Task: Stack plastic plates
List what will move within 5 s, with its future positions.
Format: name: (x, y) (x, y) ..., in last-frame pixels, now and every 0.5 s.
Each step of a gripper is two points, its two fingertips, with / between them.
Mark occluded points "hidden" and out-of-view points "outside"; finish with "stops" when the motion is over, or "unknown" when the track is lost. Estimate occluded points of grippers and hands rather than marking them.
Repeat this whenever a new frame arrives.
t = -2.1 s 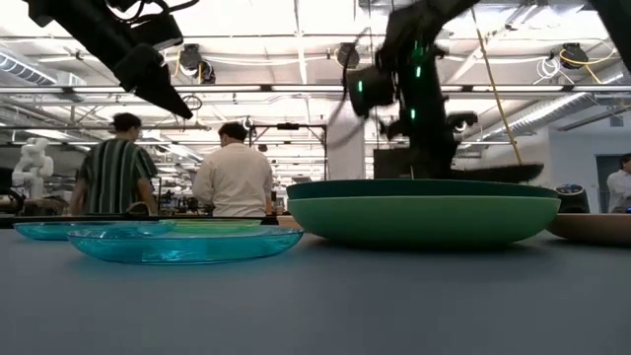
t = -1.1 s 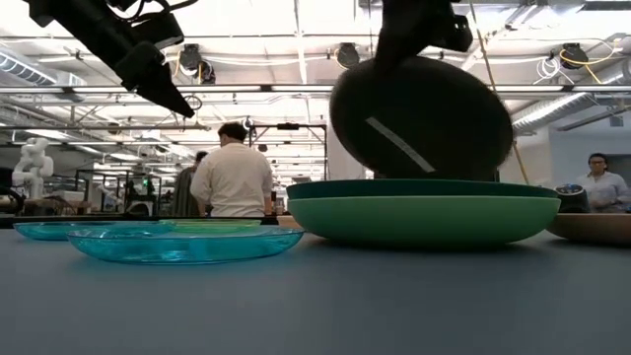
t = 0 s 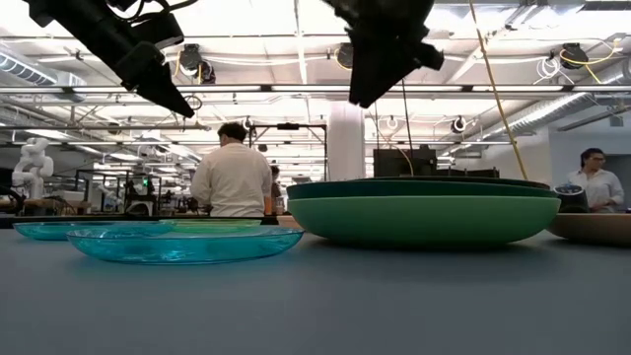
beige plate: (330, 223) (330, 223) (330, 223) (330, 222) (327, 221) (322, 214) (345, 196) (389, 173) (428, 171) (447, 191) (447, 193)
robot's right gripper: (359, 107)/(367, 110) (364, 147)/(371, 147) (378, 201)/(385, 201) (381, 213)/(391, 214) (376, 217)/(383, 218) (370, 216)/(371, 216) (335, 160)/(335, 160) (398, 152)/(398, 152) (416, 155)/(421, 158) (418, 154)/(423, 157) (471, 167)/(476, 168)

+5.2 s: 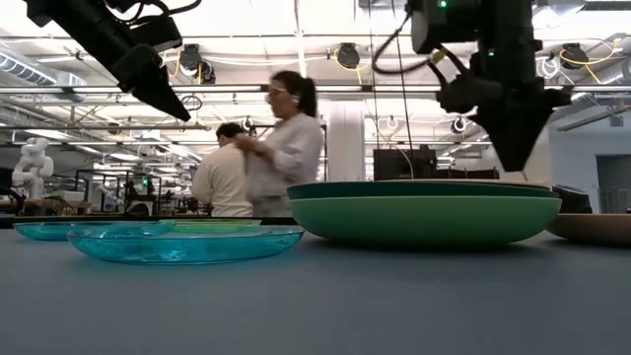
beige plate: (447, 193) (447, 193) (447, 193) (447, 193) (447, 193) (446, 193) (442, 193) (438, 193) (421, 193) (369, 194) (367, 194)
dusty pink plate: (624, 228) (624, 228) (624, 228) (624, 228) (624, 228) (624, 228) (623, 227) (615, 220) (601, 216) (552, 208) (480, 164)
large light green plate: (424, 222) (424, 222) (424, 222) (424, 222) (424, 222) (424, 222) (423, 222) (421, 222) (406, 222) (359, 221) (359, 221)
large dark teal plate: (422, 203) (422, 203) (422, 203) (422, 203) (422, 203) (422, 203) (421, 203) (419, 203) (404, 203) (357, 202) (357, 202)
translucent blue plate: (185, 245) (185, 245) (185, 245) (185, 245) (185, 245) (185, 245) (185, 245) (185, 245) (174, 245) (134, 248) (134, 248)
robot's right gripper: (515, 168)/(522, 167) (528, 166)/(529, 164) (531, 165)/(524, 164) (521, 167)/(511, 164) (515, 168)/(508, 165) (538, 192)/(528, 187) (544, 209)/(533, 203) (533, 214)/(521, 210) (531, 222)/(528, 221) (509, 177)/(509, 177) (471, 115)/(471, 115)

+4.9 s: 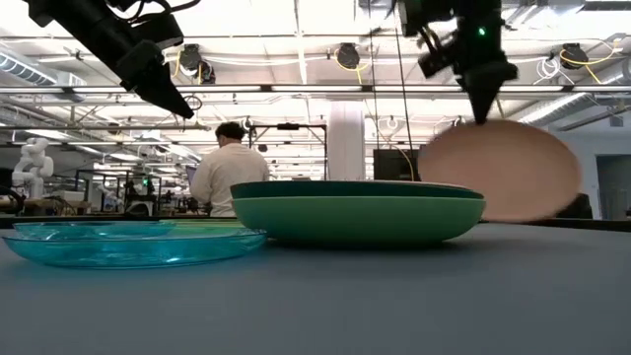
dusty pink plate: (499, 171) (416, 155) (385, 166) (414, 177) (461, 205) (483, 223) (483, 223) (468, 218) (444, 210) (417, 183) (382, 156)
robot's right gripper: (481, 121)/(481, 121) (416, 116)/(417, 116) (404, 110)/(408, 113) (396, 134)/(401, 135) (473, 173)/(476, 170) (491, 189)/(494, 186) (480, 191)/(496, 185) (498, 218)/(517, 212) (494, 221)/(499, 220) (457, 167)/(457, 167) (413, 140)/(413, 140)

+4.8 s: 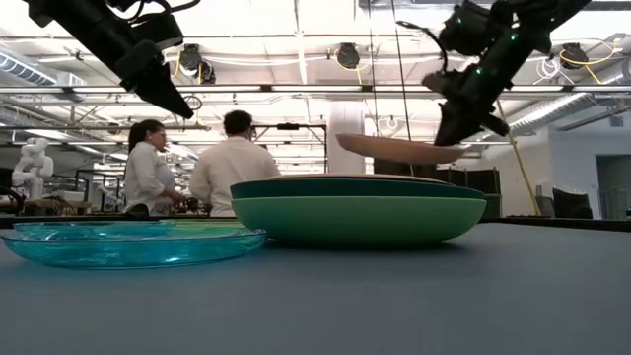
dusty pink plate: (399, 150) (356, 165) (365, 168) (365, 168) (365, 168) (361, 174) (354, 182) stops
robot's left gripper: (191, 116)/(192, 115) (191, 115)/(192, 114) (194, 112)/(195, 111) (194, 112)/(195, 111) (192, 114)/(195, 111) (189, 118)/(193, 114) (189, 118)/(193, 114) (197, 120)/(202, 115) (206, 169)/(214, 166) (205, 188)/(213, 186) (197, 213)/(203, 213)
robot's right gripper: (434, 147)/(434, 147) (392, 137)/(393, 140) (390, 138)/(396, 146) (374, 113)/(380, 119) (385, 120)/(388, 126) (461, 128)/(451, 136) (443, 153)/(441, 155) (397, 110)/(397, 110) (391, 128)/(391, 128) (389, 131)/(389, 131) (392, 135)/(393, 134)

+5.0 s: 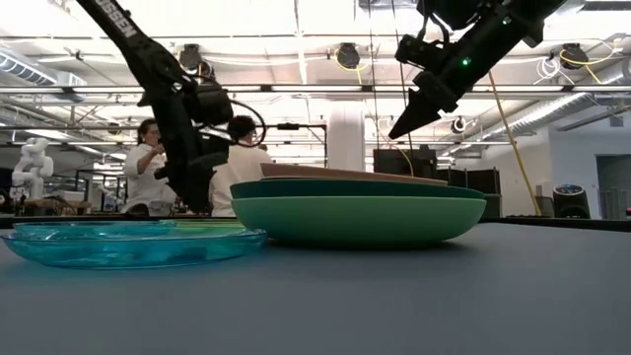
translucent green plate: (210, 227) (207, 210) (220, 180) (234, 151) (258, 118) (301, 81) (308, 93) (315, 106) (321, 118) hidden hidden
robot's left gripper: (197, 213)/(203, 213) (191, 227)/(198, 228) (196, 221)/(196, 221) (204, 167)/(204, 167) (240, 94)/(241, 94) (267, 82)/(267, 82) (278, 117)/(278, 117) (284, 111)/(284, 111) (283, 111)/(284, 111) (281, 114)/(286, 109) (255, 113)/(258, 110)

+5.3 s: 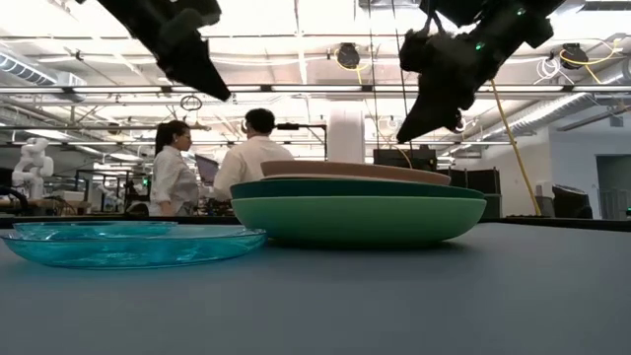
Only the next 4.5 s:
translucent blue plate: hidden hidden hidden hidden hidden hidden hidden hidden (548, 145) (459, 72)
robot's left gripper: (227, 98)/(229, 96) (196, 82)/(196, 79) (176, 62)/(176, 57) stops
robot's right gripper: (401, 136)/(401, 137) (445, 89)/(444, 91) (602, 108)/(597, 111) outside outside outside outside outside (584, 116)/(584, 116) (462, 73)/(462, 73)

